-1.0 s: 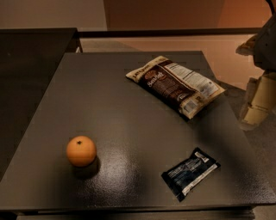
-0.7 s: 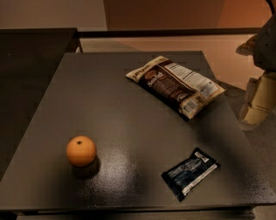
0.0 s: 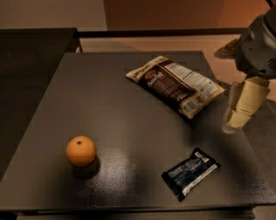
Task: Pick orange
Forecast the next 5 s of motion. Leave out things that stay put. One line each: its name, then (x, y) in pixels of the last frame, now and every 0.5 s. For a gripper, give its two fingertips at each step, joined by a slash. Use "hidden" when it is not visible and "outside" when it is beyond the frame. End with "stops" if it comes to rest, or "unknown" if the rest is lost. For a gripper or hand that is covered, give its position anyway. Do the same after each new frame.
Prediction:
orange: (82, 151) (82, 151) (82, 151) (82, 151) (82, 151) (82, 151) (82, 151) (82, 149) (83, 141) (83, 119) (84, 96)
robot gripper: (228, 131)/(215, 55) (195, 142)/(178, 64) (161, 155)/(143, 75) (133, 172)/(113, 93) (112, 184)/(92, 107) (100, 178)/(86, 118) (89, 172)/(79, 129) (81, 165)/(75, 133) (81, 156)/(76, 125) (82, 136)/(75, 104) (85, 113)/(74, 79)

